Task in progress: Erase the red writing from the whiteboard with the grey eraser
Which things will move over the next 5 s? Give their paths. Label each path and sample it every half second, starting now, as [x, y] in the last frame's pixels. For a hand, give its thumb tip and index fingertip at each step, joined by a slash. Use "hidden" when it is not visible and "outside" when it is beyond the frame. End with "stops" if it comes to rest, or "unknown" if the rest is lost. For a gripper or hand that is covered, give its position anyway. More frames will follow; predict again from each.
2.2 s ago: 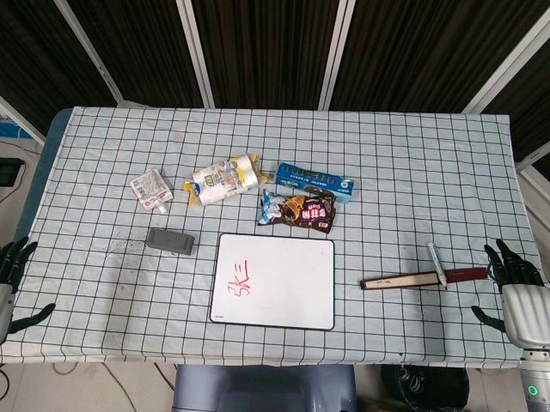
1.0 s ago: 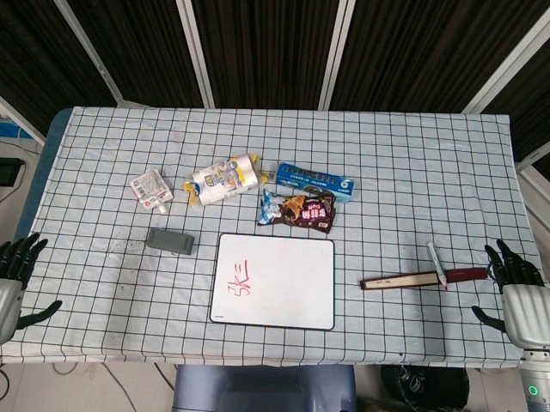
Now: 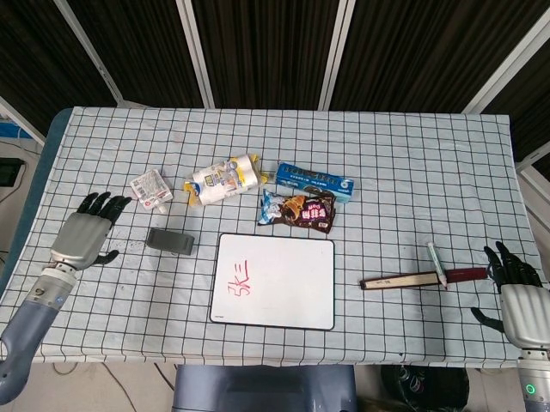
grey eraser: [170, 241] [170, 241] [170, 241] [170, 241] [170, 241] [169, 241] [175, 237] [208, 241] [238, 247] [241, 253] [244, 262]
left robot hand: [118, 252]/[132, 199] [142, 251]/[159, 206] [153, 252]/[169, 216] [160, 254]/[176, 223] [161, 254]/[177, 226] [161, 253]/[177, 226] [167, 249]/[183, 221] [200, 252]/[217, 224] [230, 258]/[249, 230] [233, 263]/[253, 237] [237, 272]/[258, 246]

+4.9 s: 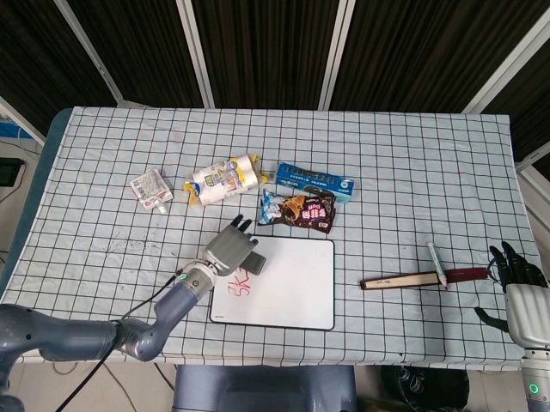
grey eraser: [244, 258] [246, 278] [246, 300] [247, 292] [245, 270] [239, 284] [227, 282] [192, 251] [167, 244] stops
left robot hand: [236, 268]/[257, 242] [239, 287]/[261, 262] [240, 309]/[262, 284] [242, 301]/[265, 277] [237, 280]/[259, 255] [232, 294]/[255, 269] [220, 293]/[242, 266] [184, 263]/[203, 235] [159, 258]/[178, 225] [160, 265]/[187, 219] [135, 267]/[156, 210]

